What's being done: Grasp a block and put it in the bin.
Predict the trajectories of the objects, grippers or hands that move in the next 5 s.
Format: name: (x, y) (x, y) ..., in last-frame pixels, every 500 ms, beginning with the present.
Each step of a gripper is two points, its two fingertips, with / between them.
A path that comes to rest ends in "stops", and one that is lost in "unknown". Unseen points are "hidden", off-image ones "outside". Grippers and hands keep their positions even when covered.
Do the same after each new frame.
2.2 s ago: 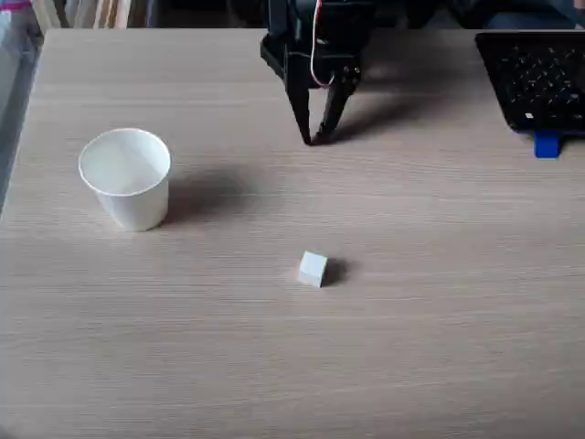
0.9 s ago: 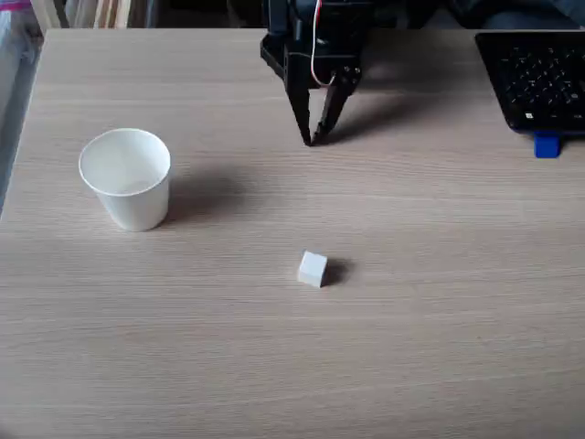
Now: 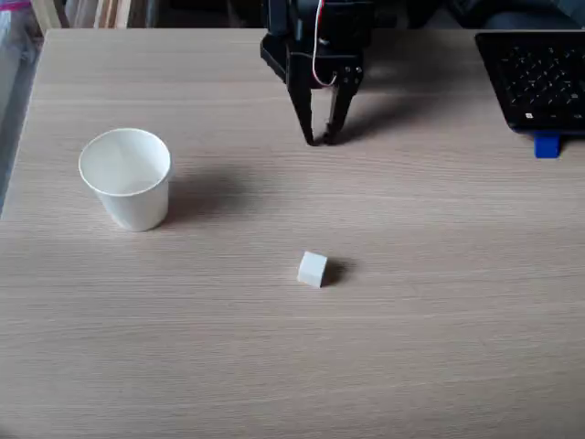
gripper: (314, 144)/(322, 144) (317, 154)/(345, 153) (320, 161)/(355, 161) (321, 172)/(359, 175) (324, 190)/(364, 196) (316, 205)/(354, 217) (312, 226)/(349, 241) (301, 246)/(340, 264) (297, 256)/(335, 275) (295, 262)/(334, 280) (295, 264)/(327, 278)

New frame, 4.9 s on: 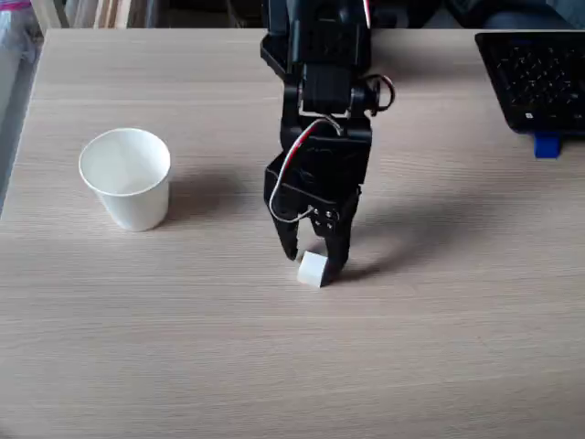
small white cube: (313, 269) (305, 266) (304, 266) (281, 242) (257, 218) (225, 178) (179, 160) (143, 164) (117, 153) (107, 139) (111, 131)
gripper: (296, 263)/(330, 279) (296, 262)/(317, 272) (299, 262)/(314, 269) (295, 258)/(310, 264) (252, 219)/(268, 225) (222, 179)/(237, 186) (179, 160)/(193, 168) (144, 162)/(156, 171) (118, 154)/(129, 164) (105, 136)/(116, 147) (116, 129)/(127, 139)

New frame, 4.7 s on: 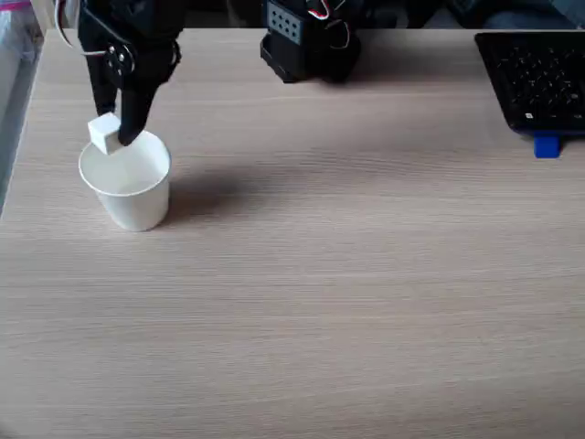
small white cube: (107, 133) (113, 130) (123, 167) (129, 189) stops
gripper: (109, 131)/(120, 141) (114, 127)/(129, 140) (116, 129)/(142, 153) (115, 132)/(136, 151) (141, 126)/(142, 127) (200, 122)/(200, 122) (265, 116)/(265, 116) (301, 115)/(302, 115) (303, 133)/(303, 133) (308, 146)/(308, 146) (316, 154)/(317, 154)

